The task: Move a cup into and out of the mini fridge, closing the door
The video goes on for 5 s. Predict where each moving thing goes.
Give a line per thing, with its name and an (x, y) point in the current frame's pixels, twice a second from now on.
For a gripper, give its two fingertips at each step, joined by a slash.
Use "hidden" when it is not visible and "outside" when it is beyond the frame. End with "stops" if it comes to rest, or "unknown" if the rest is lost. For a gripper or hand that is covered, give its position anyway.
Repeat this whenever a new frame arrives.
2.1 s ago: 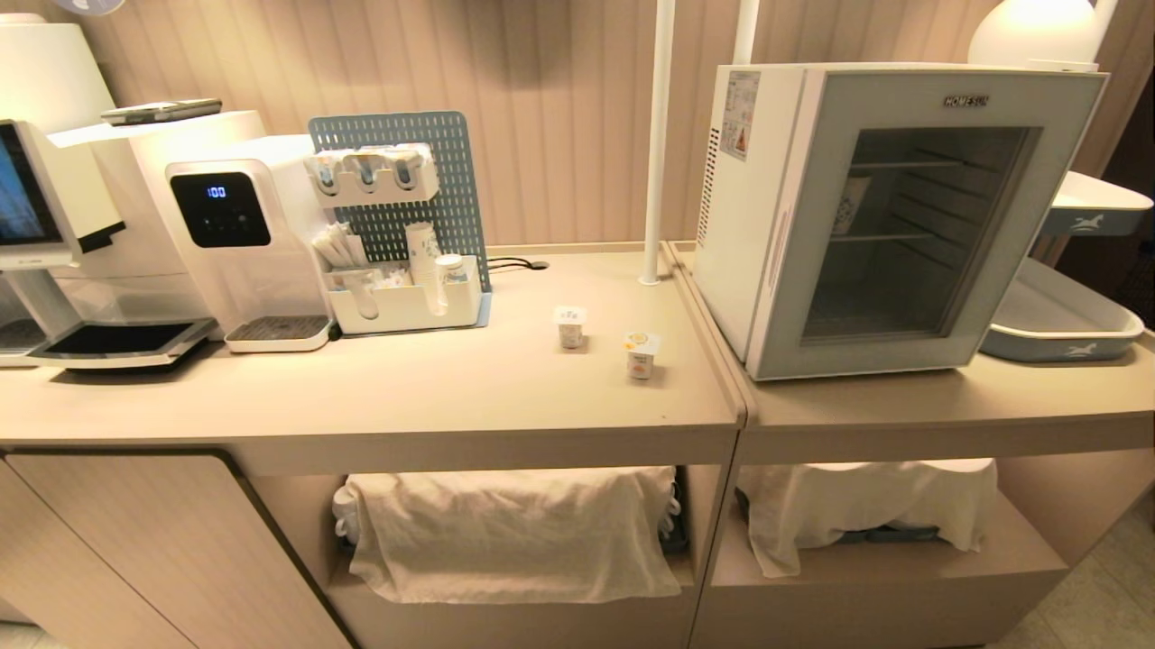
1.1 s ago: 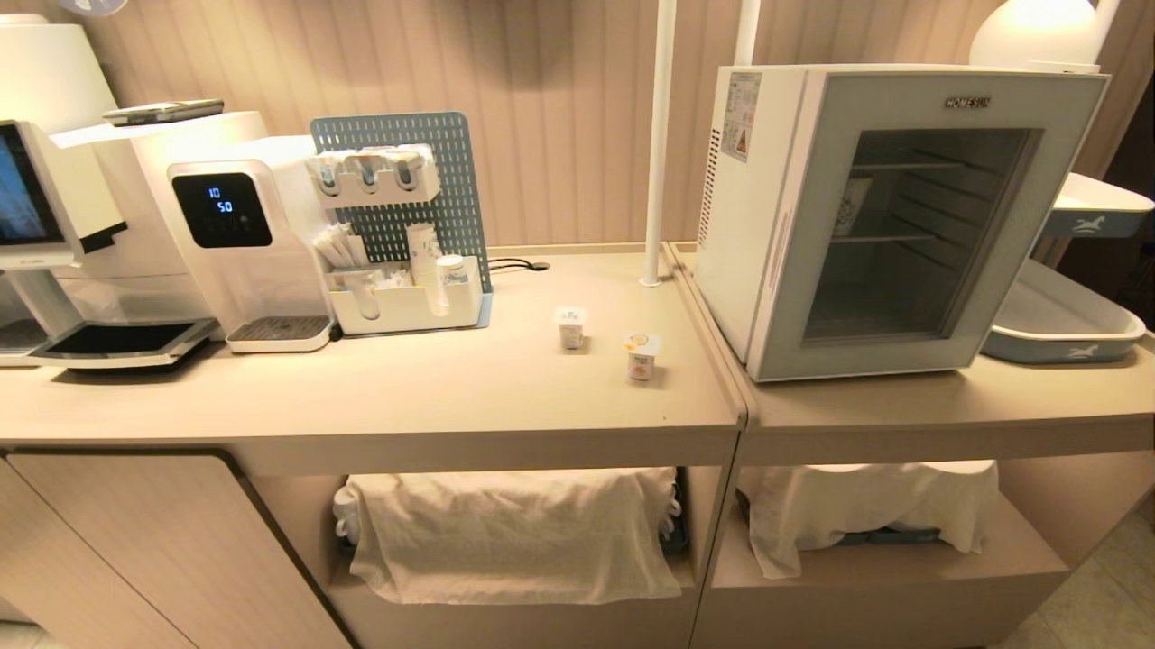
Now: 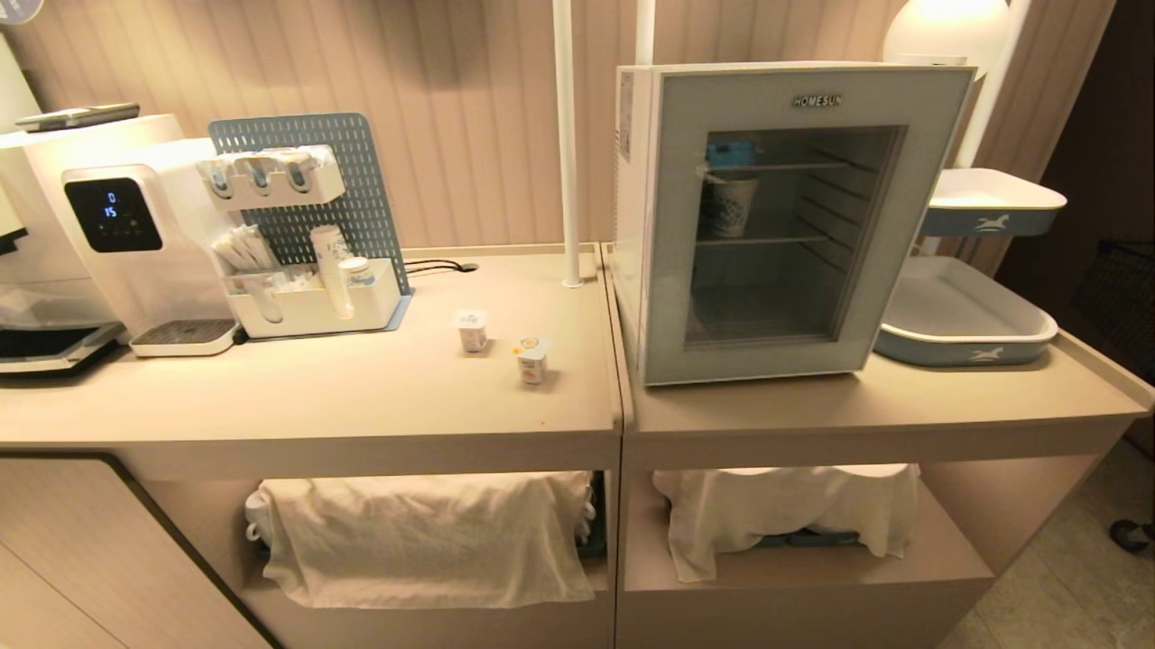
mini fridge glass door: (794, 233) (715, 234) (670, 238) (664, 252) (677, 266) stops
small yogurt cup with orange label: (531, 361) (472, 362) (438, 367) (417, 388) (405, 411) stops
robot's left gripper: outside outside outside outside outside outside outside outside (338, 219)/(337, 217) (442, 279)/(448, 290) (483, 295)/(502, 320)

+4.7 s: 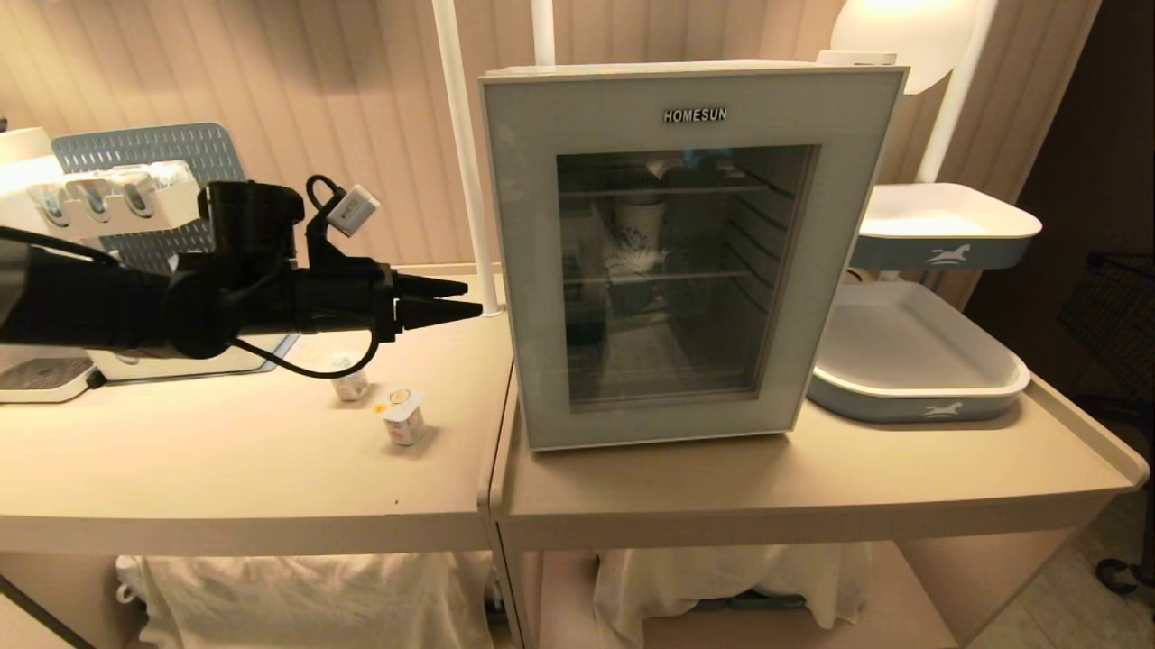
mini fridge glass door: (680, 269) (680, 269) (680, 269) (682, 270) (687, 279) (710, 301) (840, 367) (992, 389) (997, 372) stops
robot's left gripper: (462, 281)/(478, 301) (492, 299)/(512, 326) (499, 310)/(518, 337) (517, 313)/(538, 343) (530, 329)/(544, 361) (547, 346)/(536, 395) (675, 447)/(656, 601) (540, 361)/(565, 419) (247, 302)/(286, 304) outside outside

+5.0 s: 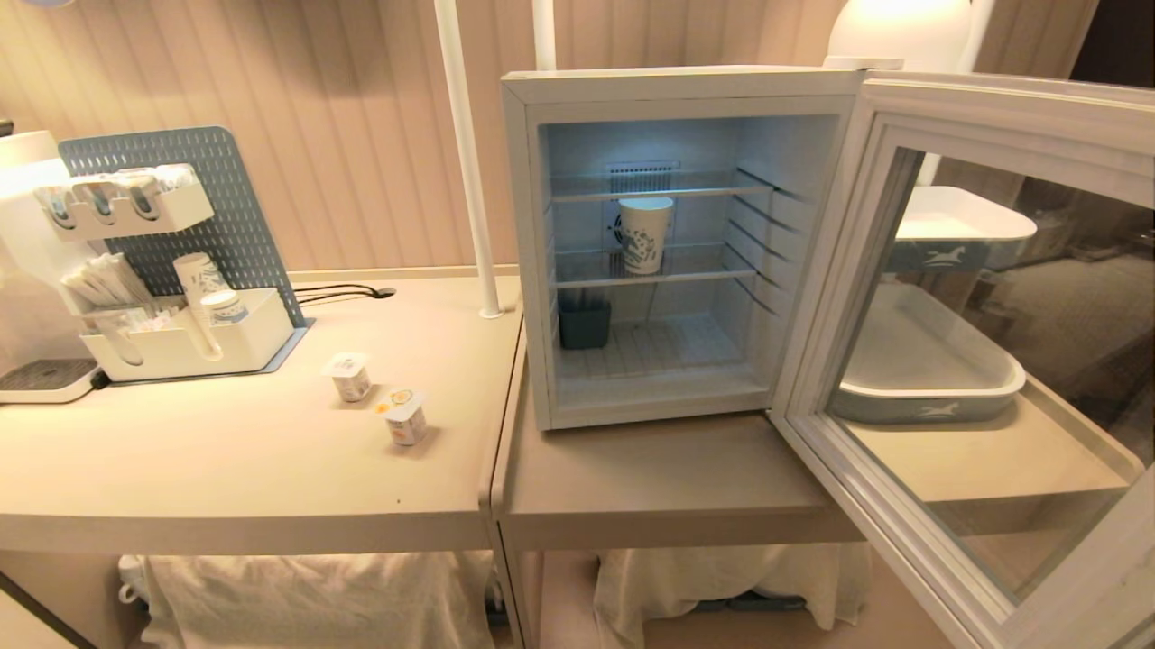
mini fridge glass door: (993, 364) (993, 364) (993, 364) (993, 364) (996, 364) (1011, 357) (1029, 325) (1039, 290) (1070, 279) (1105, 273) (1130, 282)
small yogurt cup with orange label: (402, 416) (402, 416) (402, 416) (402, 416) (405, 419) (429, 418) (496, 393) (560, 359) (609, 355) (667, 353) (711, 356)

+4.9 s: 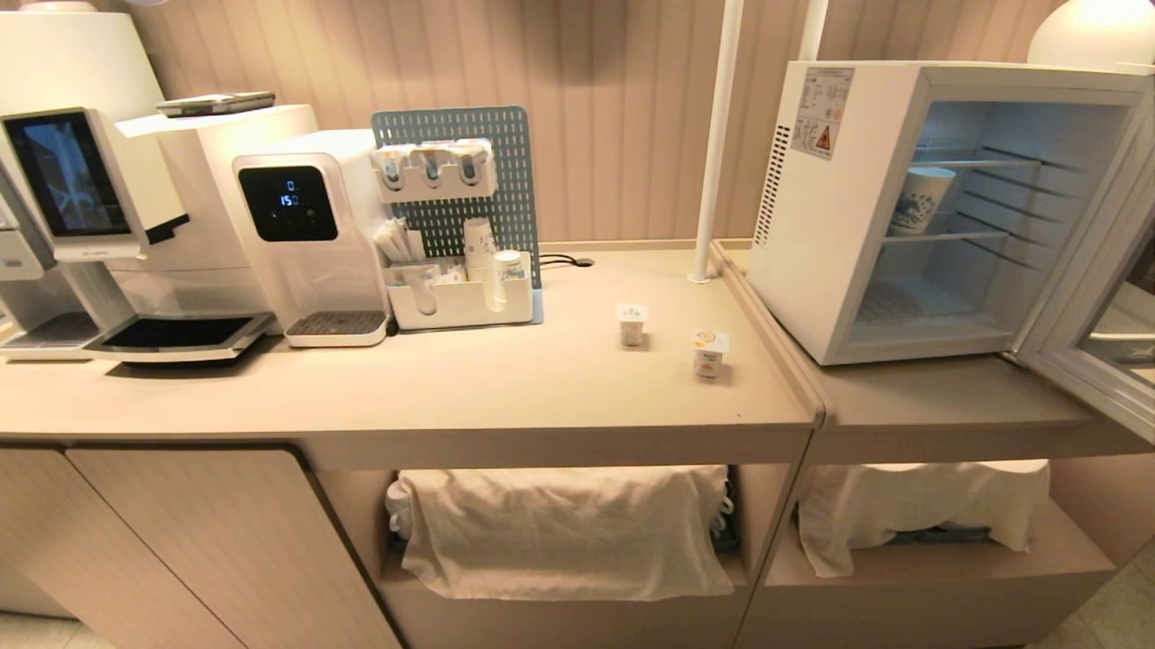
mini fridge glass door: (1128, 279) (1140, 298) (1142, 318) (1144, 338) stops
small yogurt cup with orange label: (709, 353) (719, 370) (725, 383) (730, 396) stops
robot's right gripper: outside outside outside outside (932, 455)/(951, 440) (801, 424)/(840, 400) (753, 412)/(799, 392) (740, 425)/(788, 403) (719, 413)/(768, 390) (709, 400)/(757, 377) (717, 399)/(745, 386)

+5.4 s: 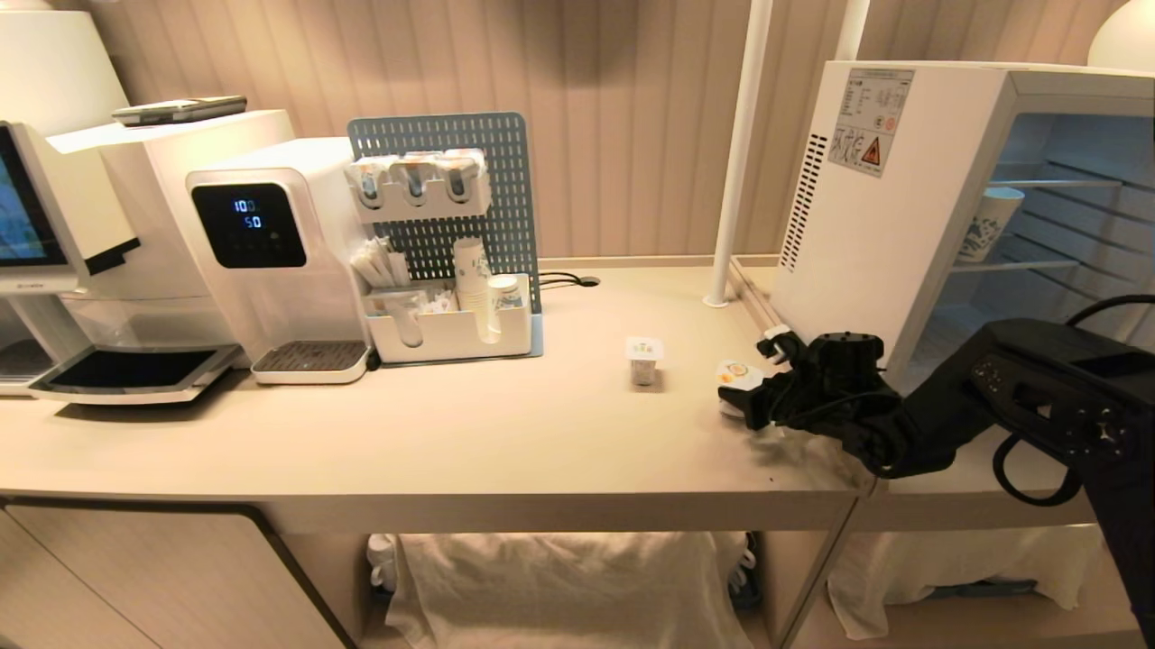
mini fridge glass door: (1144, 343) (1144, 343) (1144, 343) (1144, 343) (1142, 341) (1137, 336) (1119, 321) (1095, 320) (1079, 321) (1095, 335) (1100, 340)
robot's right gripper: (725, 396)/(746, 386) (795, 357)/(823, 347) outside outside outside outside outside outside outside outside outside

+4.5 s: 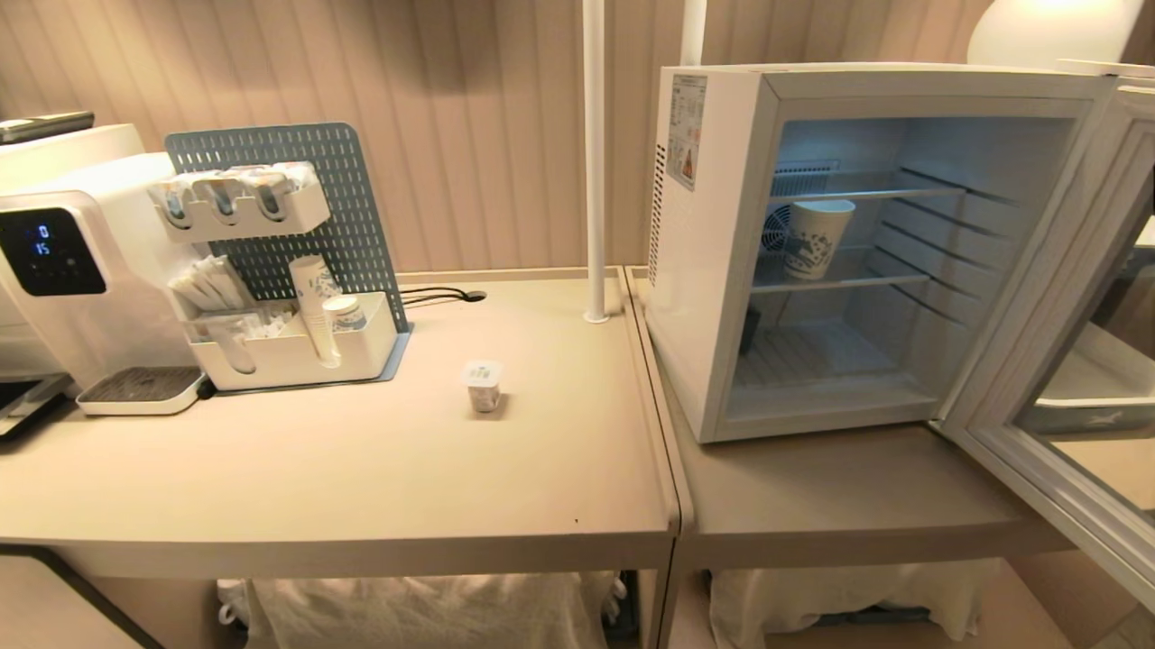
small yogurt cup with orange label: hidden hidden hidden (901, 400) (857, 337) (841, 346) stops
robot's right gripper: outside outside outside (905, 424)/(941, 419) (838, 339)/(868, 338) (817, 368)/(844, 367) (816, 375)/(842, 374) (817, 376)/(851, 375) (815, 383)/(864, 381) (827, 387)/(891, 385) (881, 390)/(944, 387)

